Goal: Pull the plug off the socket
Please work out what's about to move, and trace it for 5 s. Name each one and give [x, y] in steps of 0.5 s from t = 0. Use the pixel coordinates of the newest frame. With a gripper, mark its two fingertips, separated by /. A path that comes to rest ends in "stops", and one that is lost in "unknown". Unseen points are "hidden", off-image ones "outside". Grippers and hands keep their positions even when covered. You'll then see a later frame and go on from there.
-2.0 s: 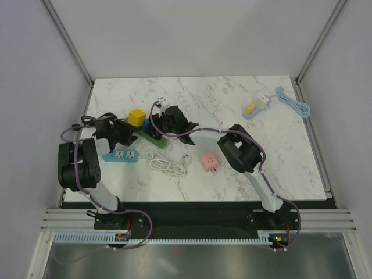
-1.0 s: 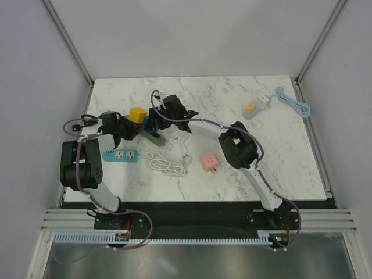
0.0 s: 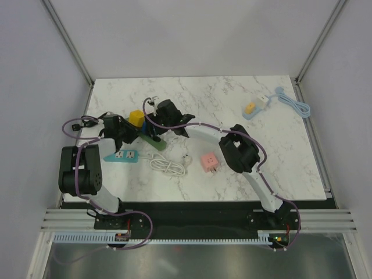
blue cube adapter: [149, 127] [163, 113] [208, 115] [226, 144] [228, 153] [227, 155] stops
yellow cube adapter: [137, 118] [137, 118] [137, 118] [137, 118] [137, 118] [137, 118] [137, 118] [137, 118] [133, 121] [132, 124] [131, 124]
robot's left gripper: [138, 134]/[141, 129] [138, 134]/[141, 129] [138, 134]/[141, 129] [138, 134]/[141, 129] [138, 134]/[141, 129] [138, 134]/[141, 129] [138, 134]/[141, 129] [138, 133]/[141, 129] [135, 135]/[143, 127] [107, 128]/[112, 118] [117, 133]/[120, 124]
robot's right gripper: [146, 132]/[156, 127] [159, 113]/[169, 111] [199, 114]/[211, 109] [220, 149]/[232, 143] [222, 160]/[234, 154] [218, 162]/[234, 154] [209, 124]/[227, 118] [163, 141]/[175, 133] [154, 145]/[161, 138] [149, 144]/[159, 136] [143, 145]/[152, 136]

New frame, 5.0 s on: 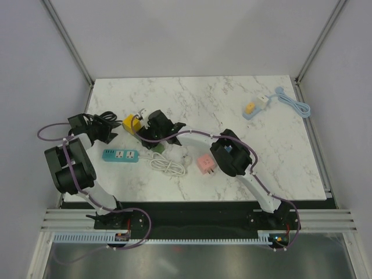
robot's left gripper: [117, 133]/[120, 124] [116, 134]/[117, 125] [118, 133]/[119, 124] [121, 134]/[123, 125] [123, 135]/[124, 130] [126, 133]/[128, 128] [126, 132]/[128, 128] [126, 132]/[128, 127] [126, 132]/[128, 128] [126, 130]/[128, 126] [127, 127]/[129, 123]
robot's right gripper: [143, 145]/[152, 136] [144, 143]/[150, 137] [146, 142]/[151, 138] [145, 146]/[149, 143] [144, 148]/[148, 145] [145, 133]/[152, 129] [137, 128]/[144, 123] [137, 128]/[145, 123] [134, 130]/[140, 127] [135, 126]/[142, 125] [138, 123]/[144, 123]

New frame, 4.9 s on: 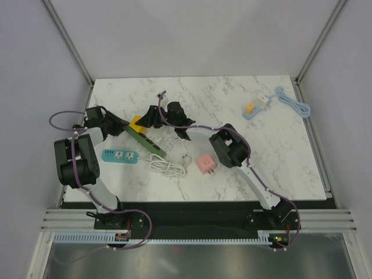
yellow cube adapter: [139, 124] [137, 123] [140, 124] [141, 124] [140, 123] [152, 112] [197, 116] [231, 123] [236, 137] [239, 146] [238, 146]
robot's right gripper: [138, 123]/[144, 123] [135, 123]/[144, 120] [138, 123]/[146, 121] [140, 123]/[148, 122] [139, 123]/[148, 120] [147, 109]/[157, 107] [168, 105]/[180, 102] [235, 125]/[248, 122] [235, 142]/[248, 138] [230, 146]/[244, 142] [224, 139]/[242, 134]

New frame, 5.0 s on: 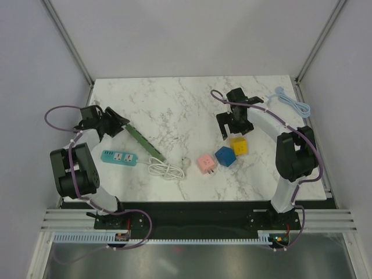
robot's left gripper: [123, 128]/[129, 121] [116, 116]/[123, 109] [125, 115]/[131, 110] [120, 117]/[126, 112] [120, 118]/[125, 112] [114, 121]/[119, 114] [108, 123]/[112, 117] [126, 121]/[128, 118] [154, 117]/[158, 114] [176, 117]/[183, 115] [196, 111]/[202, 111]
robot's right gripper: [224, 139]/[242, 134] [234, 119]/[253, 120] [221, 102]/[238, 107] [150, 144]/[160, 137] [146, 143]/[151, 139] [147, 136]/[151, 131] [150, 148]/[153, 141] [155, 145]/[165, 134] [183, 115]/[201, 111] [247, 100]/[263, 108] [242, 102]/[257, 110]

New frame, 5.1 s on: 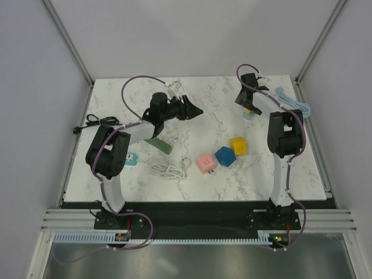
light blue power strip: [257, 108] [256, 108] [253, 106] [227, 113] [212, 120] [210, 125] [208, 125] [205, 126] [202, 128] stops
small yellow plug: [250, 108] [249, 109] [248, 109] [226, 118] [213, 127] [213, 131] [212, 132] [210, 133] stops
robot's left gripper: [197, 111]/[203, 111] [199, 113]/[205, 114] [199, 115]/[204, 116] [192, 111]/[197, 112] [188, 115]/[193, 113] [195, 118]/[200, 115] [195, 120]/[201, 115] [194, 121]/[199, 115] [198, 118]/[200, 116] stops
robot's right gripper: [243, 104]/[257, 112] [246, 108]/[257, 114] [246, 110]/[255, 113] [213, 121]/[223, 120] [208, 127]/[217, 125] [205, 131]/[214, 129] [205, 132]/[213, 129] [203, 133]/[211, 131] [200, 134]/[208, 133] [202, 129]/[214, 127] [205, 131]/[213, 129]

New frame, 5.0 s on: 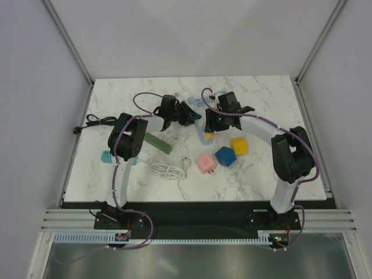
small yellow plug: [209, 135] [209, 135] [212, 135] [214, 136] [216, 135] [221, 127] [238, 126] [257, 136] [253, 143] stops
robot's right gripper: [205, 131]/[213, 129] [205, 133]/[210, 133] [208, 133]/[213, 133] [211, 134]/[216, 135] [214, 133]/[219, 133] [218, 125]/[222, 126] [239, 120]/[244, 122] [257, 136]/[262, 138] [249, 137]/[262, 141] [241, 123]/[258, 128] [209, 120]/[225, 121]

